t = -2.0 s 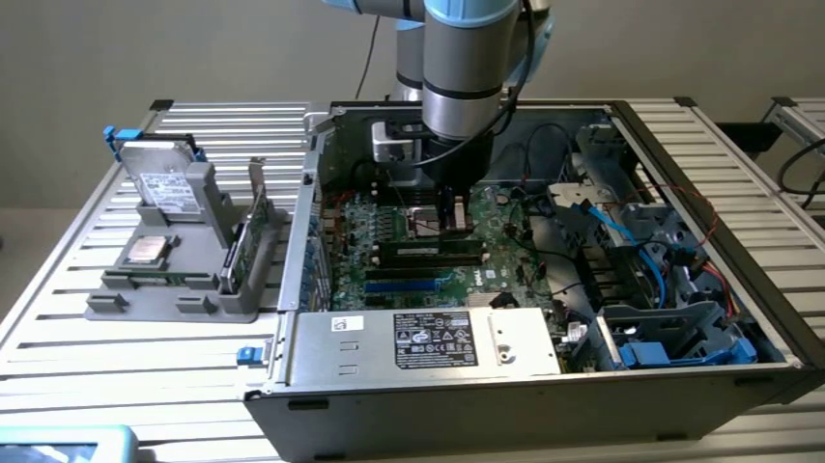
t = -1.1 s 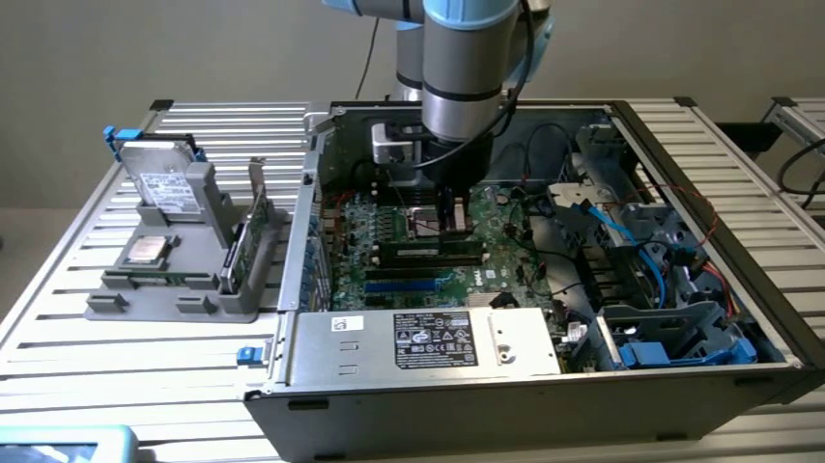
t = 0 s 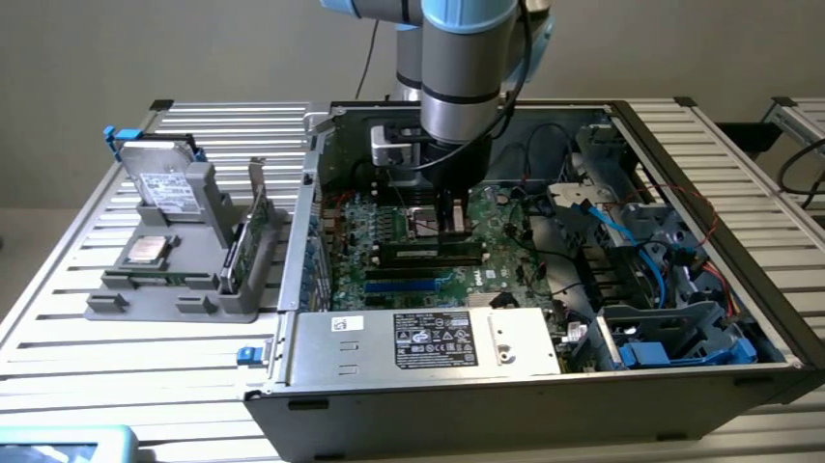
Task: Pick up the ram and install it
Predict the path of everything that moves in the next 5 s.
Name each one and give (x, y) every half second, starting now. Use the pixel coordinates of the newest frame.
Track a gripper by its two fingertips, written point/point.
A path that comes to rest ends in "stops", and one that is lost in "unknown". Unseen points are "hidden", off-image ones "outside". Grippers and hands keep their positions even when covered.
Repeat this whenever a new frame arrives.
gripper: (445, 248)/(445, 250) (445, 249)/(445, 251) (445, 250)/(445, 251) (445, 250)/(445, 251) (444, 249)/(445, 252) (445, 244)/(446, 250) (448, 237)/(449, 244) (456, 236)/(457, 243) stops

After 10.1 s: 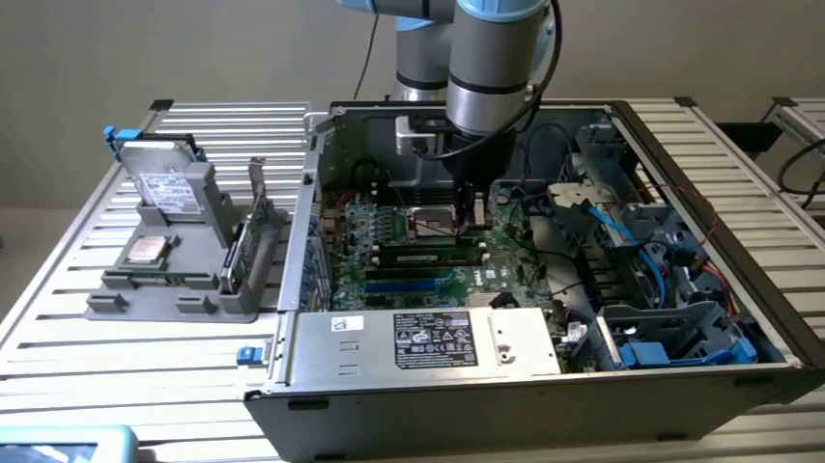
gripper: (463, 245)/(463, 245) (463, 246)/(463, 246) (462, 247)/(462, 247) (462, 247)/(462, 248) (462, 248)/(462, 249) (462, 248)/(462, 249) (460, 245)/(460, 246) (450, 245)/(450, 245) (437, 245)/(438, 245) (431, 245)/(431, 246) (429, 246)/(429, 247)

